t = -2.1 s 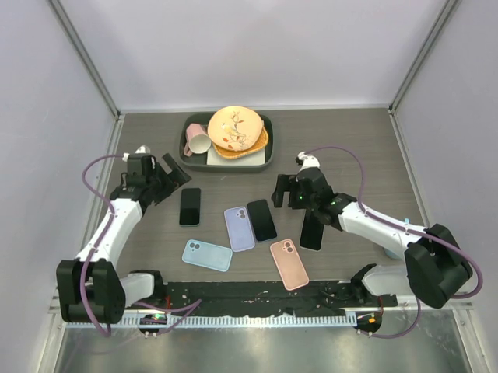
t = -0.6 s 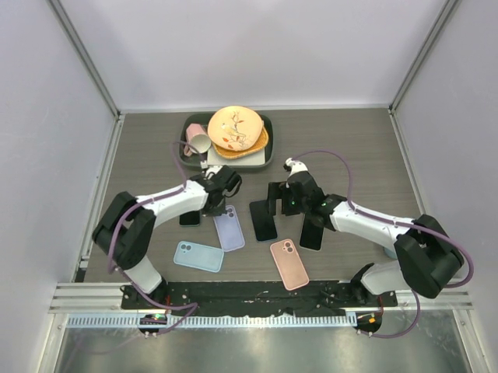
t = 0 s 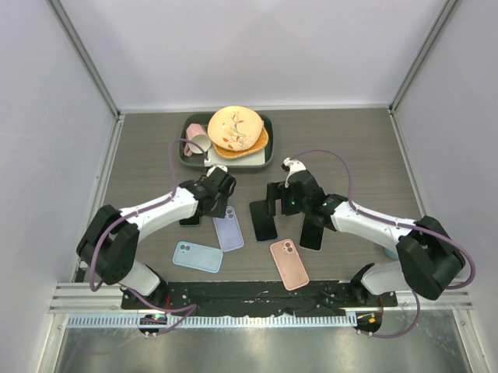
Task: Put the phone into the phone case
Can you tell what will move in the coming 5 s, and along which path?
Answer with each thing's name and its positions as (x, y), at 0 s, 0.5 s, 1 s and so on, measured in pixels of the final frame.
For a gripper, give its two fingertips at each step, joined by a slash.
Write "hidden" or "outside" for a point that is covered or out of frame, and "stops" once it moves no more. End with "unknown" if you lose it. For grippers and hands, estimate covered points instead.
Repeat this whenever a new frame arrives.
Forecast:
lavender phone case: (229, 229) (229, 229) (229, 230) (229, 231) (234, 226) (232, 219) (219, 209) (207, 200) (201, 197) (217, 205) (238, 211)
black phone with blue edge: (263, 221) (263, 221) (263, 221) (263, 221) (263, 219) (257, 211) (252, 206) (251, 206) (257, 206) (280, 207) (294, 206)
robot's left gripper: (203, 210)/(218, 212) (222, 198)/(231, 204) (217, 199)/(227, 205) (219, 205)/(230, 210) (228, 208)/(229, 209) (210, 205)/(211, 205) (197, 202)/(197, 202) (179, 199)/(179, 199) (172, 195)/(172, 194) (193, 203)/(193, 203) (215, 204)/(222, 204)
robot's right gripper: (265, 206)/(288, 202) (268, 202)/(291, 198) (271, 200)/(294, 196) (271, 200)/(293, 196) (271, 201)/(293, 197) (271, 203)/(293, 198) (268, 206)/(290, 201) (246, 208)/(267, 201) (240, 211)/(260, 202) (275, 208)/(295, 204) (281, 207)/(305, 204)

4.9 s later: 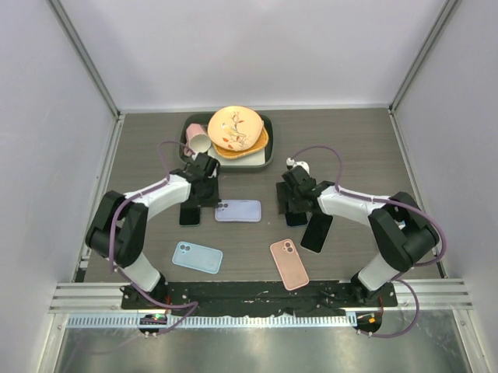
black phone with blue edge: (294, 206) (294, 206) (294, 206) (294, 206) (294, 206) (294, 206) (294, 206) (288, 207) (283, 209) (278, 211) (278, 211)
robot's left gripper: (216, 205)/(217, 205) (210, 197)/(228, 196) (213, 194)/(231, 193) (222, 194)/(238, 196) (242, 202)/(258, 208) (241, 200)/(257, 206) (234, 199)/(251, 205) (229, 200)/(246, 206) (228, 201)/(246, 207) (231, 205)/(249, 210) (241, 194)/(258, 196)
robot's right gripper: (283, 208)/(305, 205) (277, 198)/(302, 195) (270, 201)/(294, 196) (266, 201)/(289, 196) (271, 204)/(294, 201) (285, 206)/(308, 207) (282, 193)/(303, 196) (261, 198)/(281, 196) (270, 186)/(293, 186) (303, 192)/(324, 199) (294, 208)/(314, 214)

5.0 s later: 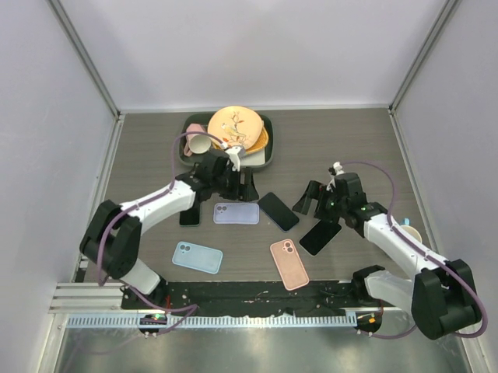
black phone with blue edge: (278, 211) (278, 211) (276, 209) (278, 204) (279, 201) (278, 199) (275, 196) (273, 196) (272, 194) (258, 176) (245, 178)
robot's left gripper: (241, 194)/(258, 196) (255, 193)/(269, 193) (261, 196)/(274, 196) (257, 201)/(270, 200) (247, 196)/(259, 193) (249, 196)/(259, 192) (256, 193)/(263, 190) (265, 198)/(269, 196) (269, 196)/(270, 196) (253, 178)/(254, 178) (235, 181)/(235, 181)
robot's right gripper: (294, 208)/(314, 215) (285, 221)/(305, 228) (279, 213)/(297, 220) (283, 184)/(301, 192) (292, 195)/(311, 202) (287, 197)/(301, 203) (285, 193)/(297, 199) (283, 196)/(293, 202) (282, 196)/(294, 202) (281, 178)/(296, 182) (269, 172)/(272, 173)

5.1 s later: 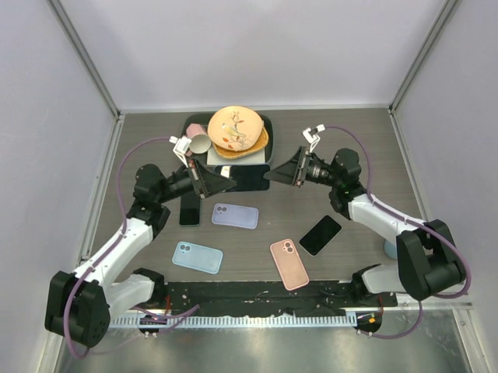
lavender phone case: (235, 216) (235, 216) (235, 216) (235, 216) (235, 216) (235, 216) (235, 216) (235, 216) (245, 211) (263, 205) (259, 207)
black phone with blue edge: (243, 178) (244, 179) (244, 179) (246, 179) (250, 179) (275, 168) (282, 173) (282, 175) stops
robot's left gripper: (235, 181)/(235, 181) (236, 181)/(236, 182) (237, 182)/(237, 182) (237, 184)/(237, 184) (230, 181)/(237, 183) (210, 182)/(226, 180) (209, 215)/(219, 215) (216, 213)/(217, 213) (229, 208)/(230, 208) (242, 205)/(242, 205) (233, 208)/(241, 207)
robot's right gripper: (265, 175)/(267, 175) (255, 183)/(255, 182) (257, 185)/(258, 185) (259, 184)/(259, 184) (261, 183)/(262, 183) (290, 172)/(291, 172) (293, 177)/(293, 178) (292, 179)/(293, 180) stops

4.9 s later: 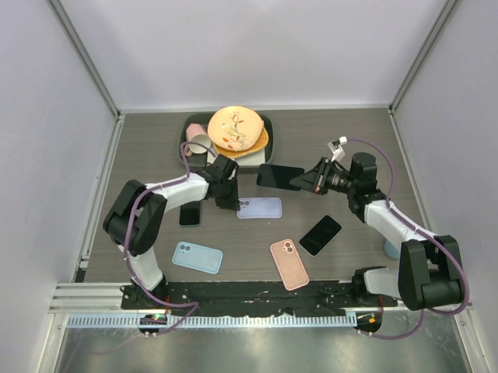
black phone with blue edge: (280, 177) (280, 177) (277, 181) (266, 189) (262, 196) (260, 203) stops
robot's left gripper: (236, 208)/(240, 208) (227, 191)/(244, 191) (217, 177)/(227, 173) (221, 182)/(230, 177) (220, 188)/(231, 183) (218, 193)/(231, 187) (224, 201)/(241, 197) (234, 201)/(249, 199) (236, 203)/(251, 200) (241, 187)/(246, 187) (252, 205)/(252, 205)
robot's right gripper: (291, 182)/(292, 182) (291, 182)/(292, 183) (291, 183)/(292, 183) (277, 191)/(278, 191) (267, 203)/(268, 204) (268, 205)/(269, 206) (269, 207)/(270, 208) (270, 208)/(271, 209) stops

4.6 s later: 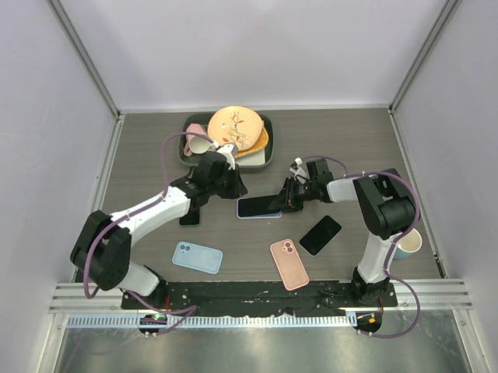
robot's left gripper: (246, 191)/(247, 191) (254, 206)/(254, 206) stops
robot's right gripper: (270, 210)/(273, 212) (268, 210)/(274, 213) (265, 209)/(278, 211) (268, 210)/(283, 209) (280, 209)/(295, 207) (285, 199)/(297, 203) (280, 209)/(287, 212) (279, 210)/(282, 212) (278, 211)/(281, 212) (279, 213)/(284, 213) (278, 209)/(287, 207)

